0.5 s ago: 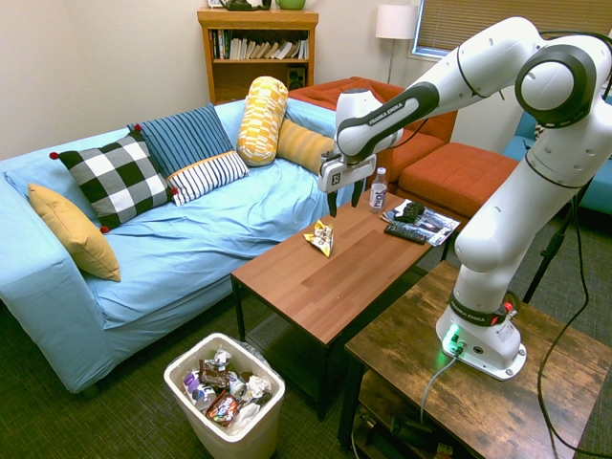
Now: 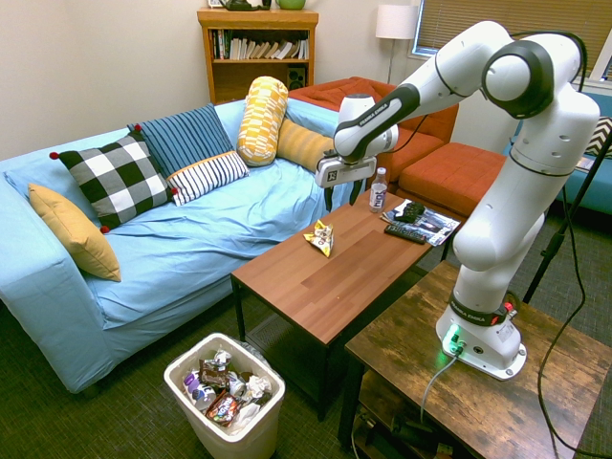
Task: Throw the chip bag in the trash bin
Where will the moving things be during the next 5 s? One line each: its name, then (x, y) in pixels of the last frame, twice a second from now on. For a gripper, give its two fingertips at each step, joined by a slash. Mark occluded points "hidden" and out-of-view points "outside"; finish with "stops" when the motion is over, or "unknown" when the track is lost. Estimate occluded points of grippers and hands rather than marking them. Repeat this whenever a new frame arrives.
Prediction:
yellow chip bag: (320, 238) (320, 238) (320, 238) (320, 238) (320, 238) (321, 238) (317, 232) (283, 228) (250, 259) (237, 317) (229, 352)
robot gripper: (329, 211)/(351, 205) (323, 216)/(345, 212) (317, 221)/(338, 220) (318, 231)/(340, 229) (321, 235)/(340, 234) (327, 236)/(336, 235) (325, 230)/(328, 230) (294, 226)/(297, 225) (261, 256)/(265, 254) (248, 312)/(252, 309) (240, 345)/(244, 342)

